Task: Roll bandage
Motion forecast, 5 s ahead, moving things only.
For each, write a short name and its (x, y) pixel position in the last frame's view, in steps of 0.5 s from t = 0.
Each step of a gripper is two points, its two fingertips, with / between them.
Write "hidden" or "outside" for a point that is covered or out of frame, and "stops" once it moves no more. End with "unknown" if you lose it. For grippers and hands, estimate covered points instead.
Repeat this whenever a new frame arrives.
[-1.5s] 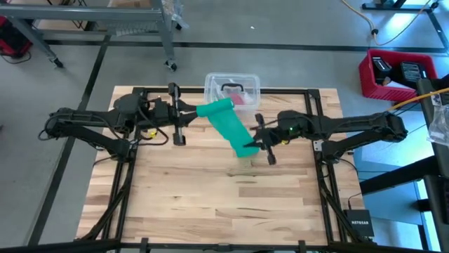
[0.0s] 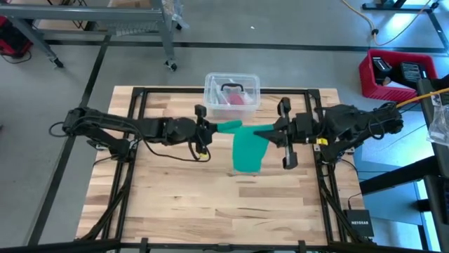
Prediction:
green bandage roll: (247, 143) (244, 132) (241, 121) (237, 135) (239, 138) (238, 141) (231, 146) (226, 144) (228, 140) (230, 137) (229, 126)
robot's left gripper: (220, 125)/(220, 126) (221, 136)/(221, 136) (226, 150)/(226, 151) (229, 165)/(229, 166) (223, 169)/(223, 170) (227, 173)/(227, 173) (215, 172)/(215, 173) (204, 160)/(204, 161) (208, 147)/(208, 149) (210, 140)/(211, 141) (211, 139)/(211, 141)
robot's right gripper: (256, 134)/(256, 134) (262, 95)/(262, 95) (236, 88)/(236, 88) (224, 99)/(224, 98) (233, 100)/(233, 100) (233, 99)/(233, 98) (228, 115)/(228, 115) (228, 131)/(224, 121) (235, 127)/(230, 114) (237, 122)/(235, 109) (238, 114)/(238, 100)

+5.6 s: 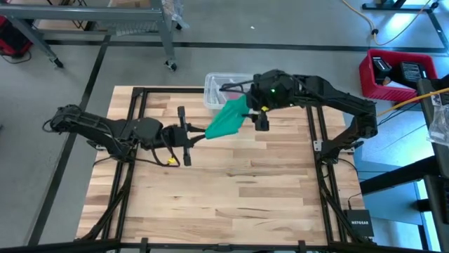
green bandage roll: (227, 119) (227, 123) (225, 126) (221, 134) (221, 134) (219, 134) (202, 141) (215, 129) stops
robot's left gripper: (212, 132)/(212, 133) (216, 118)/(216, 119) (212, 120)/(212, 121) (209, 123)/(209, 125) (209, 122)/(209, 123) (208, 125)/(208, 126) (183, 142)/(182, 143) (202, 122)/(202, 123) stops
robot's right gripper: (242, 114)/(242, 97) (231, 127)/(230, 111) (245, 124)/(244, 107) (246, 137)/(246, 121) (230, 149)/(230, 135) (224, 140)/(224, 139) (228, 133)/(228, 132) (225, 143)/(225, 136) (247, 149)/(246, 138) (232, 159)/(232, 149) (229, 158)/(231, 149)

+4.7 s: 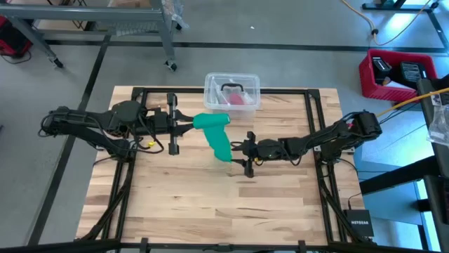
green bandage roll: (215, 131) (215, 131) (217, 131) (218, 130) (219, 130) (215, 150) (191, 138) (220, 149) (229, 172) (235, 169) (233, 159)
robot's left gripper: (202, 121)/(202, 122) (202, 121)/(202, 122) (202, 121)/(202, 122) (200, 114)/(200, 115) (192, 89)/(192, 91) (182, 114)/(181, 115) (146, 99)/(146, 100) (188, 93)/(188, 94) (201, 102)/(201, 103) (209, 128)/(209, 129) (207, 150)/(207, 151)
robot's right gripper: (230, 159)/(231, 150) (225, 158)/(227, 149) (226, 154)/(228, 148) (228, 163)/(228, 162) (243, 189)/(243, 189) (252, 195)/(252, 195) (251, 195)/(251, 195) (248, 215)/(248, 215) (250, 243)/(250, 243) (249, 200)/(249, 200) (263, 128)/(263, 128)

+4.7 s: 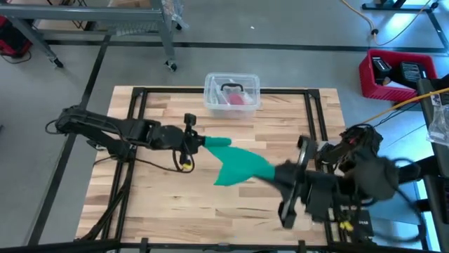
green bandage roll: (237, 163) (230, 156) (223, 150) (214, 149) (202, 154) (195, 150) (195, 141) (207, 135) (217, 142) (230, 158) (234, 161)
robot's left gripper: (209, 139)/(209, 139) (205, 162)/(204, 162) (189, 199)/(188, 200) (174, 214)/(174, 215) (169, 199)/(168, 200) (166, 171)/(166, 173) (176, 136)/(176, 137) (180, 114)/(180, 115) (193, 103)/(193, 104) (206, 110)/(206, 111) (210, 125)/(210, 126)
robot's right gripper: (254, 173)/(254, 173) (270, 99)/(270, 99) (269, 62)/(269, 62) (251, 64)/(251, 64) (238, 81)/(238, 81) (228, 106)/(228, 106) (224, 139)/(224, 139) (228, 167)/(228, 167) (234, 192)/(234, 192) (243, 208)/(243, 208) (243, 192)/(243, 192)

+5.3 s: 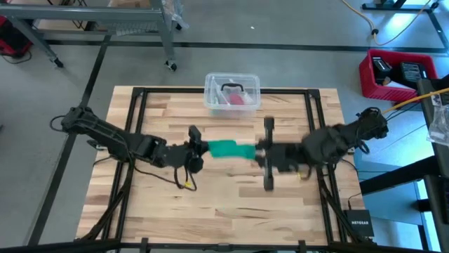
green bandage roll: (229, 149) (225, 150) (222, 150) (219, 151) (217, 152) (216, 147) (219, 144) (222, 139) (220, 139) (211, 139) (212, 150)
robot's left gripper: (213, 143)/(213, 144) (211, 179)/(211, 179) (204, 178)/(204, 179) (204, 156)/(204, 157) (206, 168)/(206, 168) (206, 157)/(206, 158) (205, 139)/(205, 139) (205, 135)/(205, 136) (206, 136)/(206, 136) (206, 136)/(207, 137) (209, 155)/(209, 156)
robot's right gripper: (235, 153)/(235, 153) (229, 111)/(229, 111) (222, 127)/(222, 127) (221, 140)/(221, 138) (220, 133)/(222, 126) (219, 135)/(219, 128) (236, 161)/(237, 155) (256, 147)/(261, 138) (241, 135)/(245, 122) (244, 147)/(244, 133) (236, 156)/(236, 144)

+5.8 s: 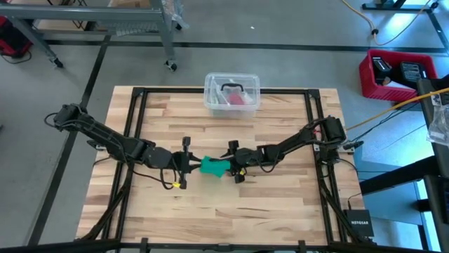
robot's left gripper: (208, 163)/(208, 163) (208, 163)/(208, 163) (208, 163)/(208, 163) (202, 175)/(201, 176) (196, 184)/(196, 184) (199, 179)/(198, 180) (199, 179)/(199, 180) (199, 179)/(198, 179) (199, 179)/(198, 179) (194, 182)/(194, 182) (192, 184)/(192, 185)
robot's right gripper: (223, 168)/(221, 158) (222, 165)/(221, 161) (219, 164)/(219, 161) (233, 146)/(233, 146) (248, 142)/(248, 141) (238, 159)/(240, 151) (231, 167)/(230, 157) (228, 161)/(229, 156) (229, 158)/(229, 157) (237, 147)/(237, 147) (248, 142)/(249, 140)

